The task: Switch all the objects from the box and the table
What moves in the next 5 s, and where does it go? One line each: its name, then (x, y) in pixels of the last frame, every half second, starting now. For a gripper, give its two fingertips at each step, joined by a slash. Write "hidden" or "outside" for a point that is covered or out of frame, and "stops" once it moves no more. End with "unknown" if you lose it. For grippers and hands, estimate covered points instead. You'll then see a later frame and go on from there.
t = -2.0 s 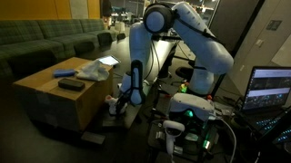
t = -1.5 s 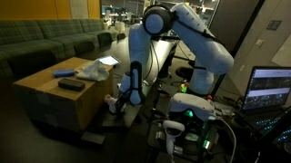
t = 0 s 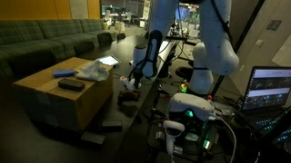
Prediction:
white plush toy: (130, 83) (127, 69) (115, 55) (100, 49) (86, 51) (78, 56) (74, 59) stops
gripper: (137, 87)/(136, 88) (133, 73)/(133, 73) (123, 59)/(123, 60) (109, 53)/(109, 54) (97, 56)/(96, 57) (87, 60)/(87, 60) (84, 63)/(84, 63) (83, 57)/(82, 63) (79, 52)/(78, 60) (75, 59)/(75, 67) (74, 63)/(75, 71)

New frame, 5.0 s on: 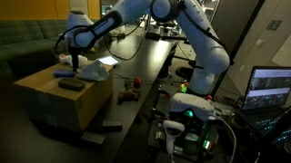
blue sponge: (64, 73) (64, 73) (64, 73) (64, 73) (64, 73) (64, 73) (64, 73) (64, 73) (64, 73) (63, 70) (67, 65)
gripper: (74, 63)/(75, 71) (74, 63)/(76, 71) (72, 60)/(73, 67) (71, 62)/(72, 69) (72, 65)/(73, 72) (72, 68)/(73, 74) (72, 69)/(72, 75) (70, 70)/(70, 76) (69, 71)/(68, 75) (67, 69)/(67, 73) (70, 64)/(70, 66)

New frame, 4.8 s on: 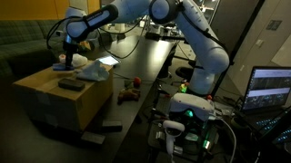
blue sponge: (64, 67) (72, 63) (88, 63) (103, 66) (117, 74) (122, 84) (121, 95) (121, 105) (121, 109) stops
gripper: (68, 66)/(68, 69) (76, 61)/(76, 64) (91, 63)/(91, 64) (106, 64)/(105, 66) (123, 72)/(123, 74) (126, 86)/(126, 88) (126, 98)/(125, 101) (124, 106)/(123, 108) (123, 106)/(122, 108) (123, 101)/(121, 107) (122, 103)/(119, 111)

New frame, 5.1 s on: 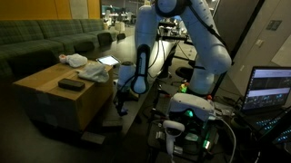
gripper: (121, 104)/(119, 113) (121, 112)/(120, 120) (120, 115)/(119, 124) (123, 122)/(123, 131) (120, 123)/(120, 133) (117, 122)/(118, 132) (117, 121)/(117, 132) (116, 121)/(116, 131) (115, 121)/(115, 131) (113, 120)/(114, 130) (112, 119)/(113, 129)

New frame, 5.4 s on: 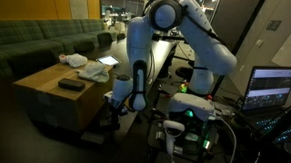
black eraser block: (110, 125) (110, 125) (110, 124) (110, 124) (114, 122) (116, 113) (110, 98) (102, 80) (91, 63) (79, 61) (68, 62)
gripper: (112, 118)/(113, 128) (114, 117)/(115, 127) (115, 119)/(116, 128) (115, 120)/(115, 126) (119, 119)/(120, 125) (121, 113)/(122, 119) (117, 97)/(118, 102) (109, 81)/(108, 85) (99, 64)/(98, 68) (87, 62)/(85, 66) (76, 63)/(73, 67)

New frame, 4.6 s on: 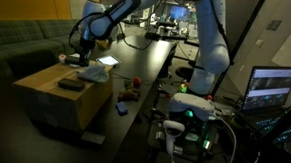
black eraser block: (77, 61) (66, 62) (61, 68) (61, 72) stops
gripper: (85, 62)/(82, 66) (75, 64)/(72, 68) (70, 69)/(67, 73) (69, 68)/(65, 74) (70, 60)/(64, 67) (76, 61)/(67, 67) (83, 67)/(73, 74) (84, 74)/(75, 81) (83, 78)/(75, 84) (83, 78)/(75, 85) (81, 81)/(73, 88)

